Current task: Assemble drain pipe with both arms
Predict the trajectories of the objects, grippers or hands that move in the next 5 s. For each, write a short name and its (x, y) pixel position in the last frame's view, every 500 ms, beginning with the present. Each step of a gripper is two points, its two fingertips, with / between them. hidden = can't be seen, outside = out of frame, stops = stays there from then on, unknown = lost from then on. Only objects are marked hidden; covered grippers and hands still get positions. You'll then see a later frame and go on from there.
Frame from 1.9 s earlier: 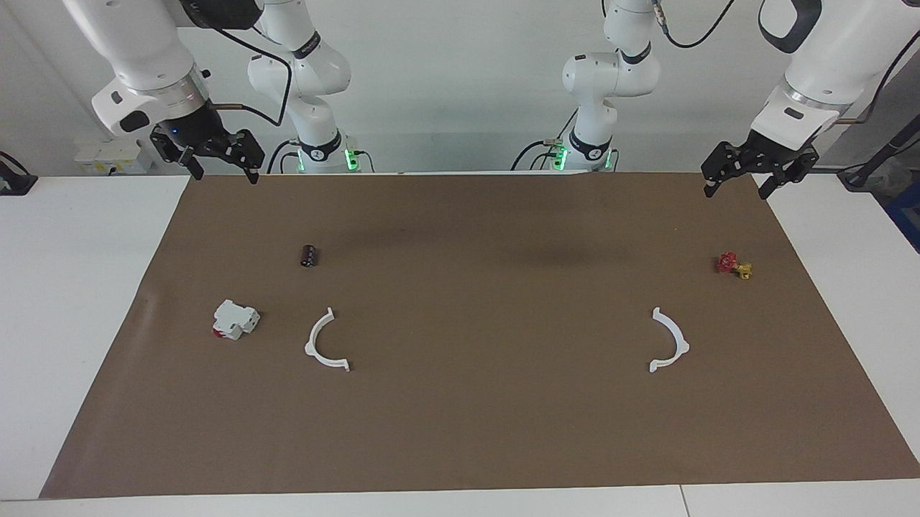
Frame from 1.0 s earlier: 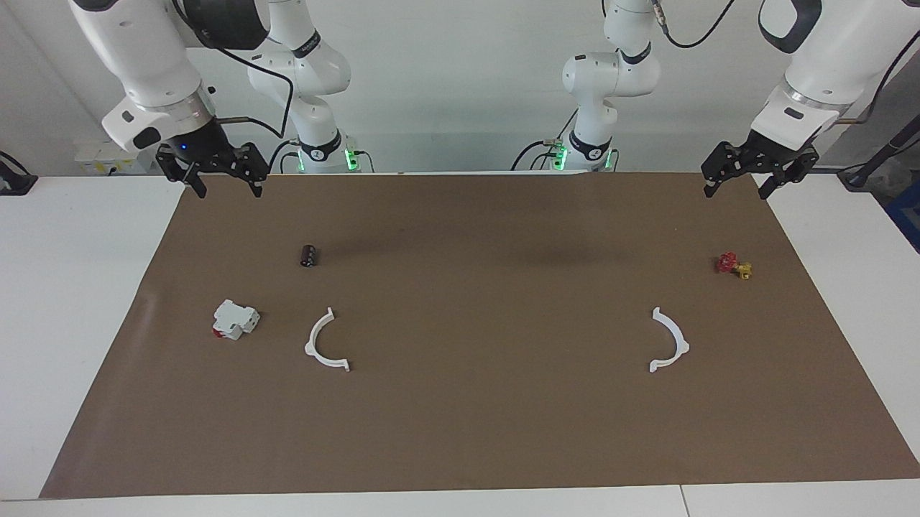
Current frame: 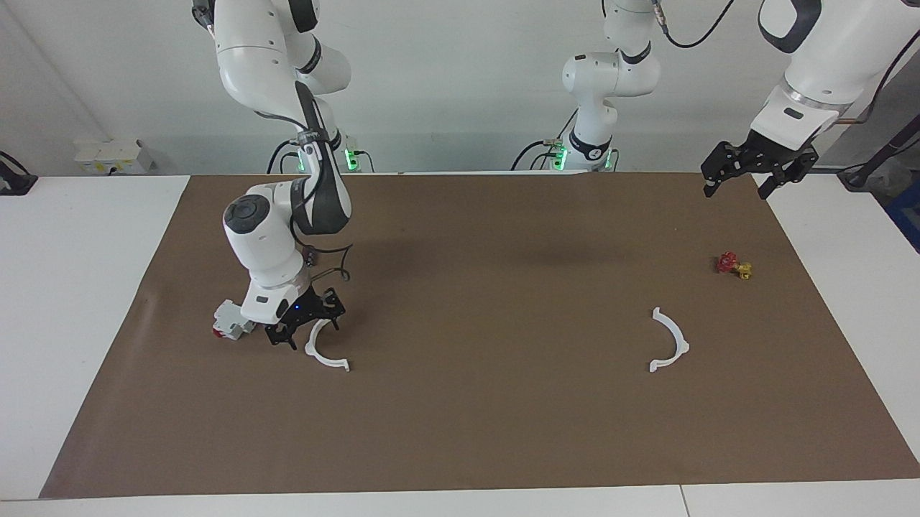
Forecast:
white half-ring pipe clamp: (325, 340) (325, 340) (325, 340) (351, 321) (374, 308) (432, 296) (459, 298) stops
robot's left gripper: (712, 192)/(763, 193) (712, 192)/(763, 193) (712, 192)/(763, 193) (712, 192)/(763, 193) (712, 192)/(763, 193) (711, 199)/(762, 200) (704, 228)/(754, 229) (689, 280)/(735, 280) (672, 304)/(715, 304) (671, 333)/(712, 333) (678, 346)/(718, 348)
robot's right gripper: (295, 346)/(334, 328) (294, 357)/(327, 341) (308, 355)/(318, 349) (317, 344)/(326, 340) (379, 304)/(389, 303) (426, 293)/(435, 292) (444, 302)/(452, 301) (444, 305)/(452, 304) (444, 306)/(452, 305) (445, 306)/(454, 305) (433, 303)/(468, 300)

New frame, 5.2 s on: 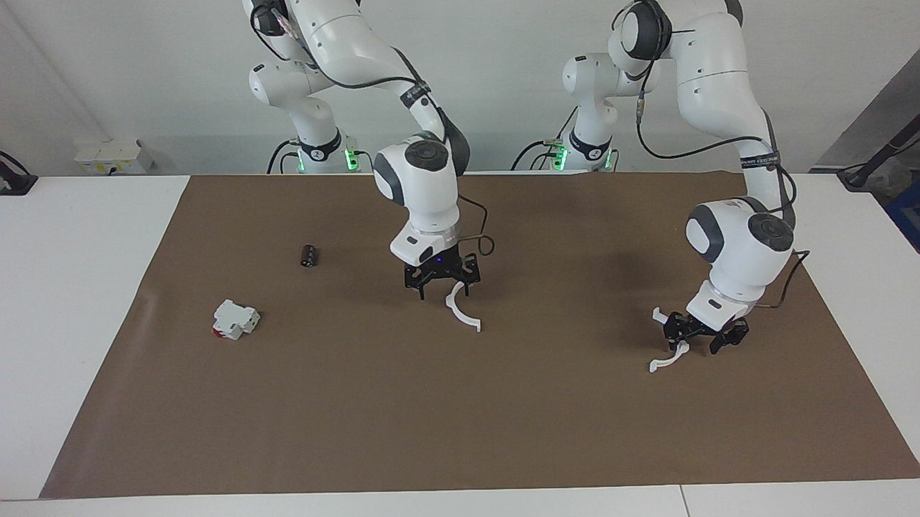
white half-ring pipe clamp: (671, 340) (671, 340) (671, 341) (657, 343) (576, 333) (532, 321) (511, 312) (503, 307) (499, 304) stops
robot's left gripper: (675, 347)/(713, 350) (671, 347)/(705, 350) (678, 350)/(690, 351) (660, 346)/(669, 347) (582, 339)/(590, 339) (537, 326)/(546, 326) (515, 313)/(523, 313) (510, 309)/(519, 309) (507, 307)/(515, 307) stops
robot's right gripper: (422, 297)/(463, 294) (343, 283)/(388, 286) (264, 256)/(310, 264) (204, 199)/(254, 208) (180, 176)/(230, 184) (191, 179)/(242, 186) stops

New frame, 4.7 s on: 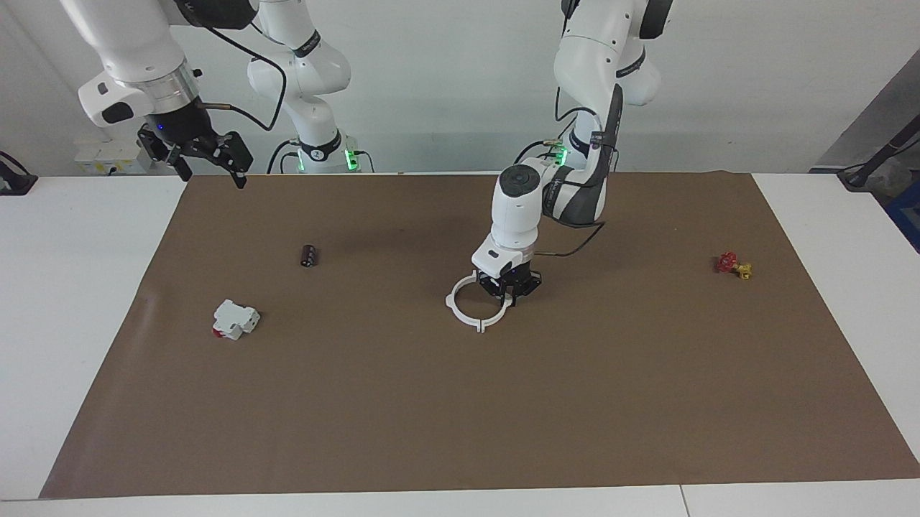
robot's left gripper: (503, 304)/(512, 304) (504, 302)/(513, 302) (502, 304)/(510, 304) (503, 304)/(511, 304) (503, 304)/(511, 304) (502, 304)/(510, 304) (502, 305)/(510, 305) (501, 305)/(510, 305) (492, 303)/(520, 303) (506, 291)/(545, 289) (592, 280)/(634, 277)

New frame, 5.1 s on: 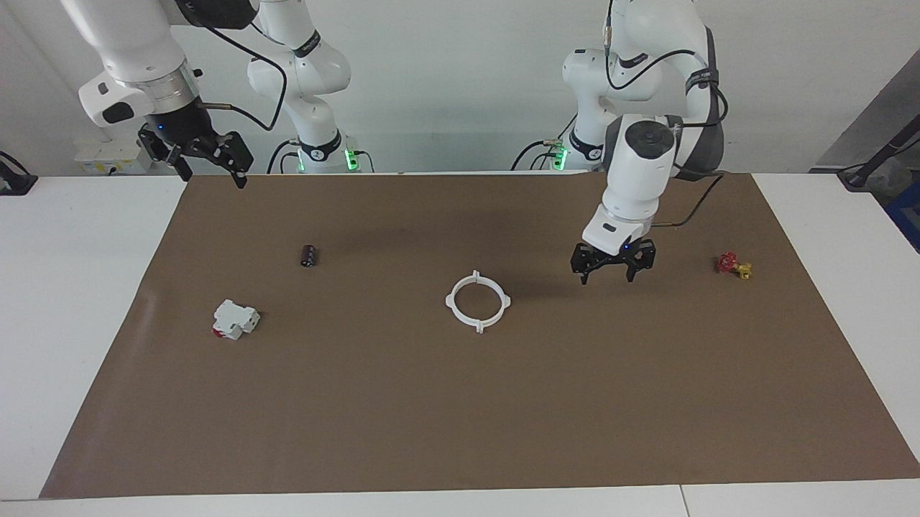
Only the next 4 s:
robot's left gripper: (603, 277)/(646, 274) (674, 243)/(718, 240) (720, 209)/(768, 209) (737, 186)/(788, 186) (731, 182)/(781, 182) (729, 179)/(779, 180) (733, 179)/(783, 179) (718, 175)/(768, 177) (717, 158)/(769, 161)

